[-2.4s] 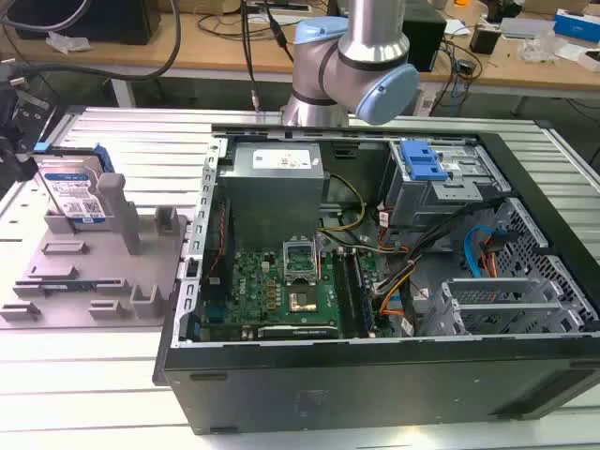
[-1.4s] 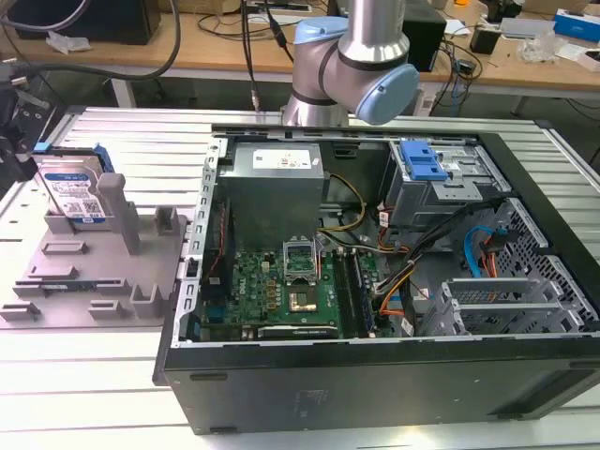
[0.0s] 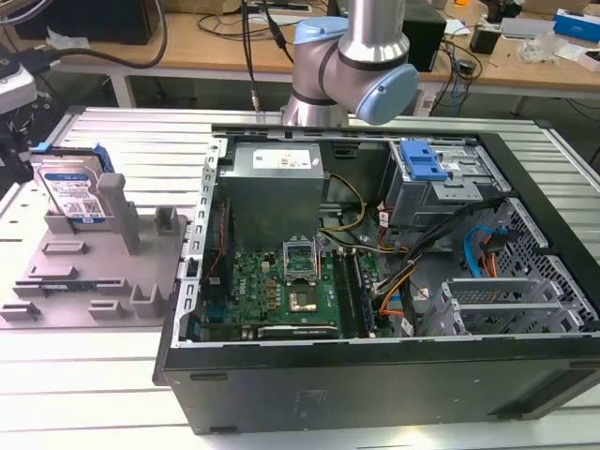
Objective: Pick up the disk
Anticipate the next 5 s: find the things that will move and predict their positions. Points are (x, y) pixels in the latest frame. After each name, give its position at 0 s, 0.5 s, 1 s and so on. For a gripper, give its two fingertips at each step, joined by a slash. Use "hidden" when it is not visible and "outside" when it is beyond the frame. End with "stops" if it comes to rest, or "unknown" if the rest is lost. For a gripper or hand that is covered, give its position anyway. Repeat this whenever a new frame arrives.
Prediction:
black two-finger gripper: (26, 179)/(0, 171) (39, 176)/(0, 177) (47, 174)/(0, 183) (47, 172)/(0, 188) (47, 170)/(1, 191) (45, 169)/(4, 194) (43, 168)/(6, 195) (41, 168)/(8, 195) (39, 167)/(10, 196) (39, 165)/(14, 194) (47, 159)/(22, 187)

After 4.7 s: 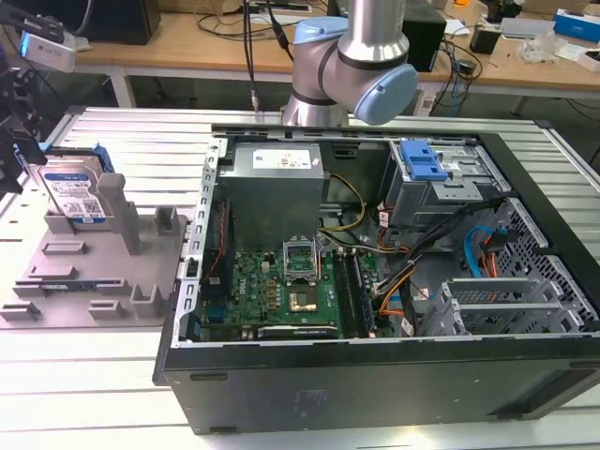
black two-finger gripper: (41, 163)/(16, 192) (51, 156)/(27, 183) (55, 150)/(33, 176) (57, 143)/(37, 169) (53, 142)/(33, 167) (49, 142)/(30, 166) (45, 141)/(26, 165) stops

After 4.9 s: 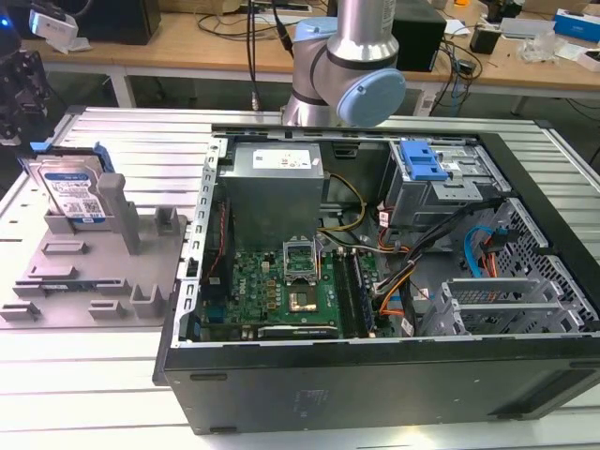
black two-finger gripper: (43, 143)/(24, 165) (47, 144)/(29, 166) (50, 145)/(33, 167) (52, 147)/(35, 170) (53, 150)/(37, 173) (54, 153)/(38, 175) (54, 156)/(40, 176) (52, 160)/(43, 175) stops

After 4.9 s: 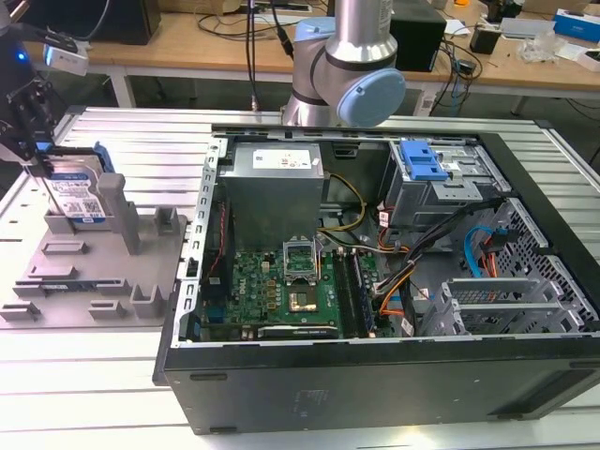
hard disk in blue caddy: (73, 188) (73, 188) (73, 188) (73, 188) (73, 188) (70, 182) (65, 171) (57, 156) (46, 130) (35, 107) (25, 81)
black two-finger gripper: (52, 162)/(45, 175) (52, 163)/(46, 175) (52, 163)/(46, 175) (52, 163)/(46, 175) (52, 163)/(46, 175) (48, 156)/(42, 169) (40, 143)/(35, 157) (28, 125)/(22, 138) (12, 94)/(8, 107) (1, 66)/(0, 79) (0, 35)/(0, 48)

